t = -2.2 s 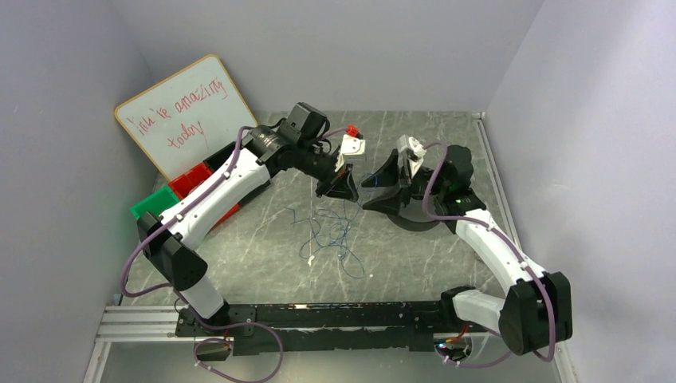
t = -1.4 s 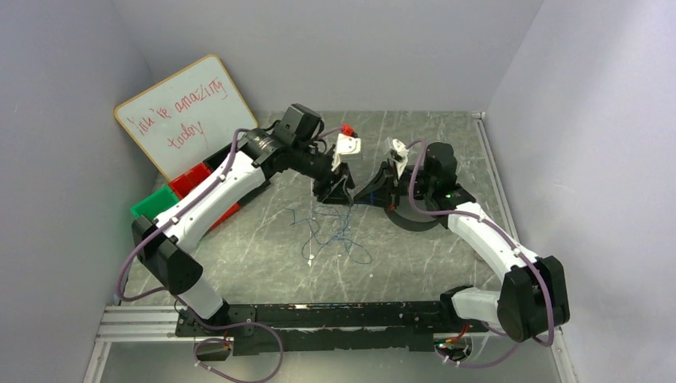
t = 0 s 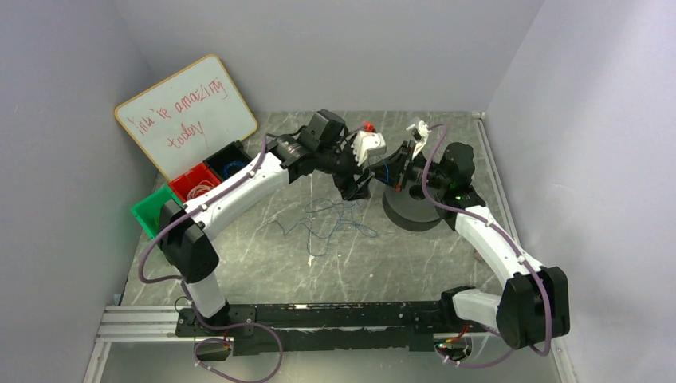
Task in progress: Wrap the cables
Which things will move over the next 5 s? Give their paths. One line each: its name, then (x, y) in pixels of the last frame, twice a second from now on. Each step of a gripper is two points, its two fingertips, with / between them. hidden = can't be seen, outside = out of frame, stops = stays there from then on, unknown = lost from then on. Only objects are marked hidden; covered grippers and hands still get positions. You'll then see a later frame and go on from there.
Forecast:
thin blue cable: (332, 220) (334, 216) (337, 213) (336, 213) (336, 214) (336, 214) (336, 214) (336, 213) (336, 209) (337, 181) (341, 178)
robot's left gripper: (361, 175)/(369, 196) (362, 182)/(363, 183) (344, 163)/(352, 180) (378, 161)/(385, 188) (379, 167)/(386, 186) (378, 172)/(380, 175) (378, 170)/(380, 176) (380, 165)/(385, 178) (380, 171)/(380, 171) (330, 139)/(330, 139) (294, 110)/(294, 110)
robot's right gripper: (365, 169)/(365, 169) (377, 160)/(377, 160) (390, 154)/(390, 154) (385, 156)/(385, 156) (382, 158)/(382, 158) (385, 155)/(385, 155) (386, 155)/(386, 155) (385, 155)/(385, 155) (391, 151)/(391, 151) (414, 140)/(414, 140) (391, 147)/(391, 147)

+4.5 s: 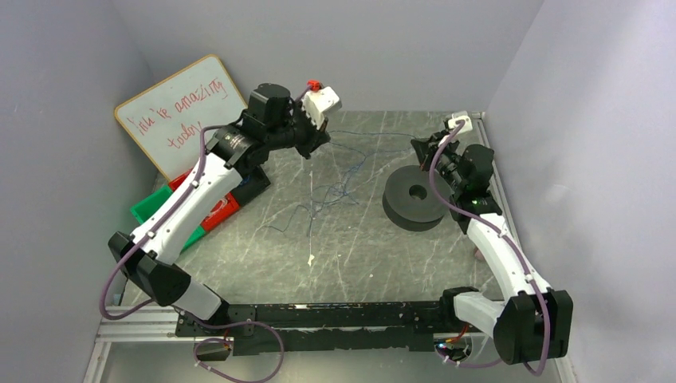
thin blue cable: (337, 179) (341, 178) (346, 178) (350, 177) (354, 177) (359, 176) (363, 176) (368, 175) (372, 175) (376, 175) (381, 174)
robot's left gripper: (328, 138)/(328, 138) (293, 109)/(293, 109) (291, 106)/(291, 106) (281, 97)/(281, 97) (267, 87)/(267, 87) (218, 81)/(225, 84) (223, 82)/(223, 82) (212, 82)/(212, 82) (219, 72)/(219, 72) (276, 97)/(276, 97) (314, 126)/(314, 126)
robot's right gripper: (414, 139)/(414, 139) (389, 150)/(389, 150) (375, 190)/(375, 190) (378, 185)/(378, 185) (383, 190)/(383, 190) (409, 226)/(409, 226) (395, 169)/(395, 169) (404, 79)/(404, 79) (458, 27)/(458, 27) (497, 58)/(497, 58) (540, 85)/(547, 85)

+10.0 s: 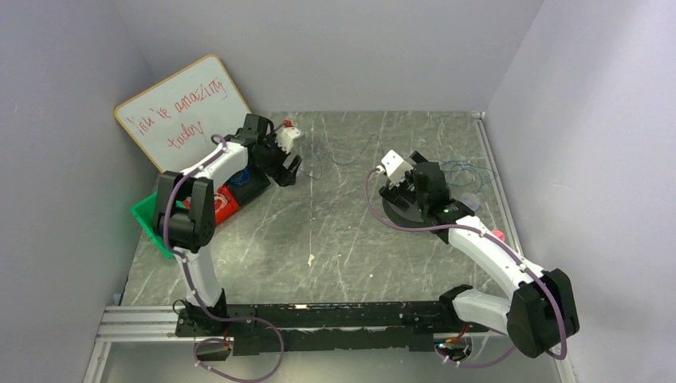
thin blue cable: (425, 169) (425, 171) (425, 172) (429, 178) (429, 184) (429, 184) (429, 185) (432, 182) (453, 165) (457, 170) (461, 174)
robot's left gripper: (277, 166)/(294, 182) (280, 175)/(284, 179) (292, 170)/(292, 170) (333, 176)/(333, 176) (341, 189)/(341, 189) (343, 191)/(343, 191) (346, 192)/(346, 192) (341, 165)/(345, 194) (340, 148)/(354, 167) (370, 171)/(384, 175) (385, 181)/(394, 178)
robot's right gripper: (399, 190)/(420, 167) (398, 191)/(419, 168) (389, 194)/(408, 168) (355, 185)/(361, 157) (351, 198)/(353, 176) (351, 196)/(352, 183) (352, 192)/(352, 187) (363, 171)/(363, 171) (449, 67)/(449, 67) (511, 75)/(511, 75) (512, 98)/(512, 98)

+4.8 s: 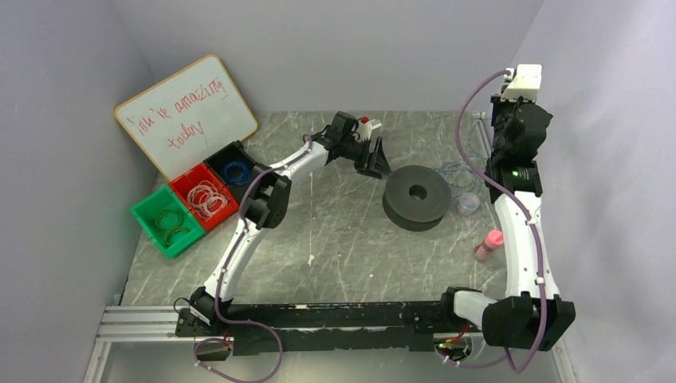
thin blue cable: (461, 173) (461, 176) (460, 178) (446, 188) (430, 200) (422, 207) (418, 210) stops
dark grey spool: (416, 198) (417, 196) (415, 192) (357, 155) (320, 162) (310, 167) (316, 170) (321, 172) stops
robot's left gripper: (381, 177)/(393, 175) (397, 186)/(403, 184) (398, 179)/(398, 179) (340, 167)/(340, 167) (295, 184)/(295, 184) (299, 194)/(299, 195) (303, 189)/(303, 189) (312, 190)/(312, 190) (312, 188)/(312, 189) stops
robot's right gripper: (513, 94)/(513, 94) (508, 105)/(508, 105) (505, 107)/(505, 107) (472, 111)/(472, 111) (404, 141)/(404, 141) (382, 155)/(382, 155) (361, 173)/(361, 173) (356, 176)/(356, 176) (354, 181)/(354, 181) (353, 185)/(353, 185) (352, 186)/(352, 186)

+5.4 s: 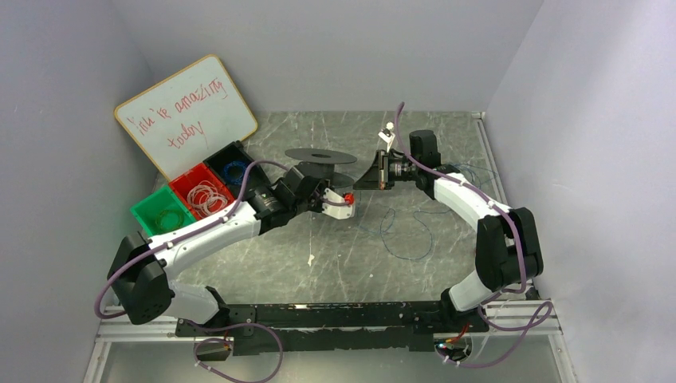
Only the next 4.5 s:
robot's right gripper: (354, 186)/(354, 186) (354, 184)/(354, 184) (355, 184)/(355, 184) (352, 189)/(352, 189) (353, 185)/(353, 185) (360, 180)/(360, 180) (362, 175)/(362, 175) (359, 182)/(359, 182) (357, 188)/(357, 188) (351, 195)/(351, 195)

